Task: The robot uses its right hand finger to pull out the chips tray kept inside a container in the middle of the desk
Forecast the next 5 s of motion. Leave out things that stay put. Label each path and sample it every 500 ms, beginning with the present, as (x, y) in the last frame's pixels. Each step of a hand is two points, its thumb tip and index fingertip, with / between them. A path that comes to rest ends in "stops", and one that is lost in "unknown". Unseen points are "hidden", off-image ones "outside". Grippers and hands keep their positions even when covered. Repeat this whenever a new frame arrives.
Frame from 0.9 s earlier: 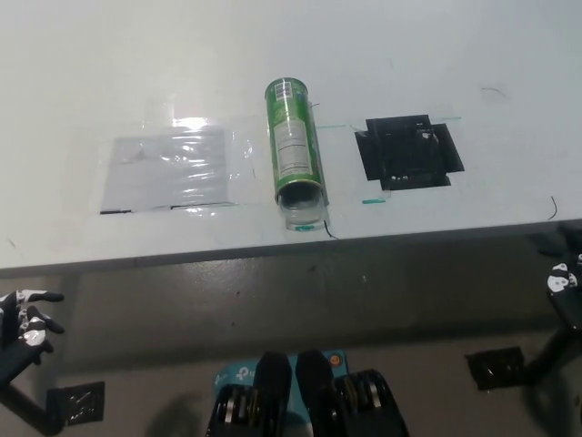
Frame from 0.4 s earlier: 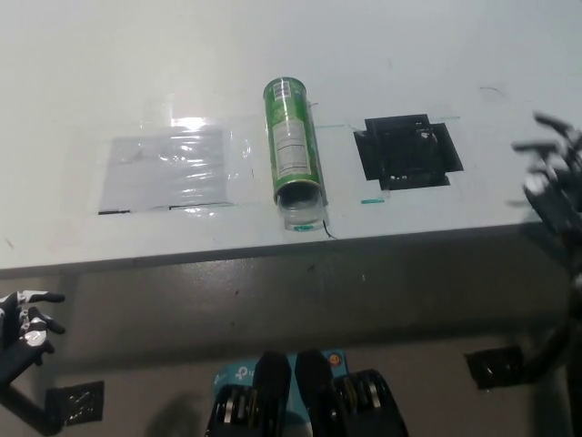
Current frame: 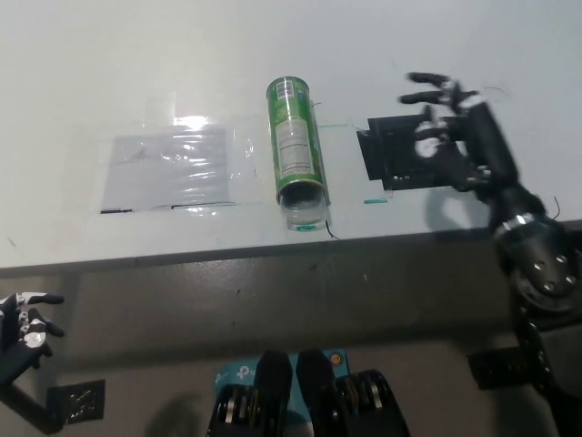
clear plastic chips tray: (296, 169) (296, 169) (296, 169) (296, 169) (296, 169) (296, 169) (296, 169) (297, 170) (303, 176) (308, 183) (308, 185)
left robot hand: (32, 310)/(64, 300) (30, 309)/(62, 300) (30, 309)/(62, 300) (31, 304)/(63, 295) (30, 305)/(61, 296) (27, 307)/(60, 298) (22, 309)/(54, 302) (20, 307)/(51, 300) (19, 302)/(50, 294) stops
right robot hand: (427, 106)/(407, 76) (355, 142)/(329, 117) (332, 178)/(304, 168) (323, 183)/(295, 178) (309, 195)/(278, 189) (318, 198)/(281, 194) (327, 200)/(299, 200) (312, 212)/(286, 208) (312, 231)/(283, 223) (327, 253)/(297, 239) (330, 260)/(301, 244)

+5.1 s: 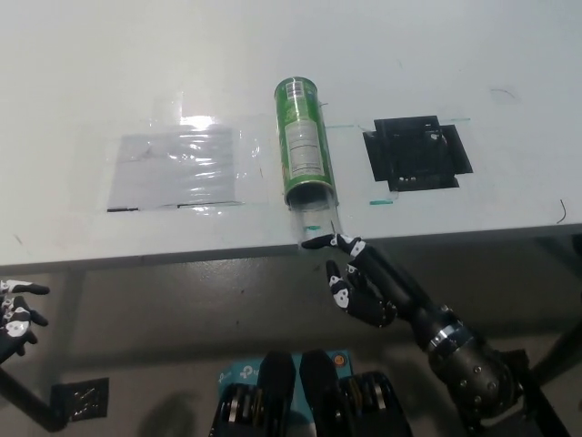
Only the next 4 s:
clear plastic chips tray: (308, 186) (316, 198) (302, 196) stops
left robot hand: (19, 298)/(49, 290) (17, 297)/(48, 288) (16, 296)/(47, 288) (15, 297)/(47, 289) (15, 300)/(47, 292) (12, 305)/(43, 295) (13, 308)/(45, 299) (15, 308)/(46, 299) (18, 310)/(50, 301)
right robot hand: (330, 261)/(301, 245) (358, 279)/(331, 259) (383, 315)/(357, 299) (402, 302)/(378, 281) (484, 245)/(466, 215) (536, 240)/(528, 203) (538, 268)/(529, 238) (533, 273)/(528, 239) (540, 264)/(538, 231)

